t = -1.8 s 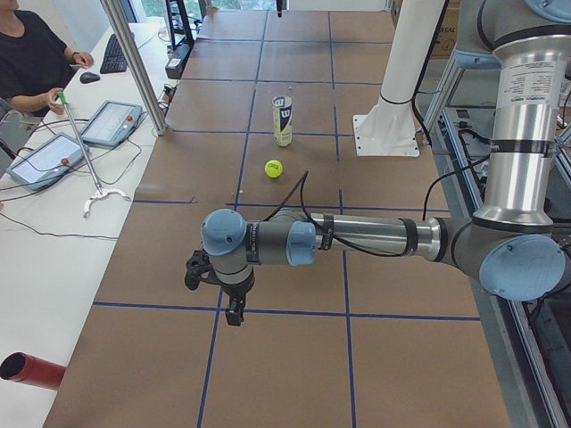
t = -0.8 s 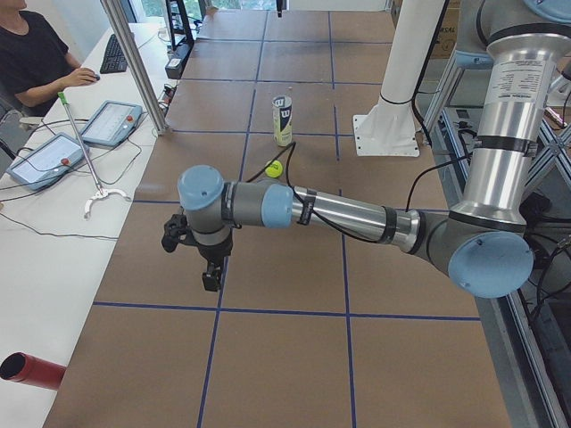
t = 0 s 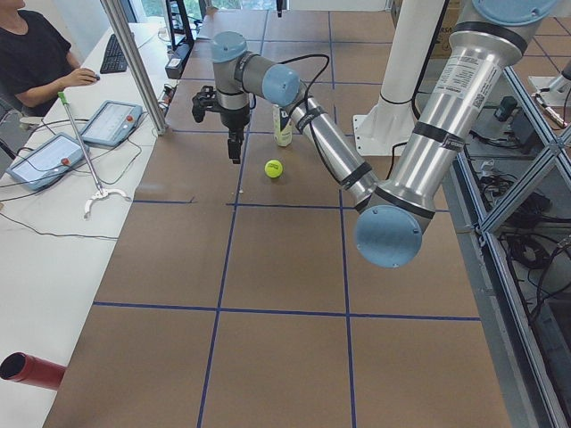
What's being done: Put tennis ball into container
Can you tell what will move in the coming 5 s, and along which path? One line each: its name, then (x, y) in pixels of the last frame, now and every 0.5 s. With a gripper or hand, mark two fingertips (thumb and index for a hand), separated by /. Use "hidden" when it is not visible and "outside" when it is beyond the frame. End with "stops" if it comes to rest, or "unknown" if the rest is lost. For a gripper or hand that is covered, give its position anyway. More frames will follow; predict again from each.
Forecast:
yellow tennis ball: (274, 169) (274, 169) (274, 169) (274, 169) (274, 169) (274, 169) (274, 165) (275, 140) (276, 114) (276, 104) (276, 96)
hand on the right: outside outside outside outside outside outside (66, 58)/(70, 62) (84, 53)/(92, 52) (103, 48)/(114, 43) stops
robot's left gripper: (237, 163)/(241, 141) (251, 160)/(256, 143) (262, 168)/(264, 151) (271, 175)/(272, 158) (274, 177)/(276, 160) (273, 181)/(274, 165) (273, 175)/(274, 163) (268, 155)/(269, 144) (273, 125)/(274, 114) (276, 100)/(274, 89) (279, 98)/(277, 88)

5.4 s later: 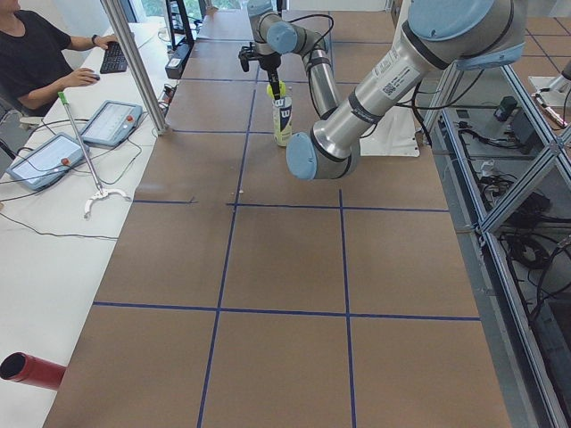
yellow tennis ball: (277, 90) (279, 97) (282, 103) hidden hidden hidden hidden (282, 105) stops
hand on the left: (92, 71)/(100, 78) (92, 71)/(100, 78) (92, 71)/(100, 78) (92, 72)/(100, 78) (92, 72)/(100, 78) (92, 72)/(100, 78) (91, 72)/(98, 77) (90, 71)/(96, 77) (88, 72)/(95, 78) (75, 82)/(81, 93) (61, 91)/(67, 107)
hand on the right: (107, 49)/(118, 43) (107, 49)/(118, 43) (108, 49)/(119, 43) (99, 52)/(108, 47) (88, 55)/(96, 53) (78, 58)/(83, 58) (78, 63)/(84, 63) stops
robot's left gripper: (277, 100)/(275, 90) (280, 101)/(278, 91) (280, 102)/(278, 89) (281, 100)/(279, 85) (272, 112)/(275, 95) (228, 158)/(239, 141) (203, 231)/(219, 210) (230, 304)/(243, 276) (241, 332)/(252, 299) (246, 324)/(254, 291) (247, 320)/(254, 287)

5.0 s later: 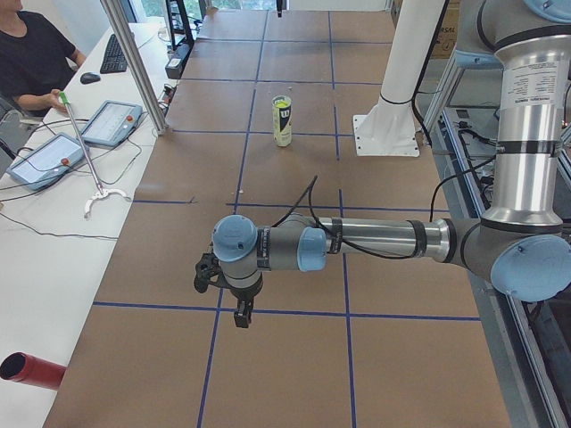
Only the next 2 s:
reacher tool with green handle: (88, 160) (90, 151) (90, 145) (90, 143) (92, 137)
hand on the left: (60, 92)/(66, 108) (59, 84)/(67, 102) (57, 80)/(67, 98) stops

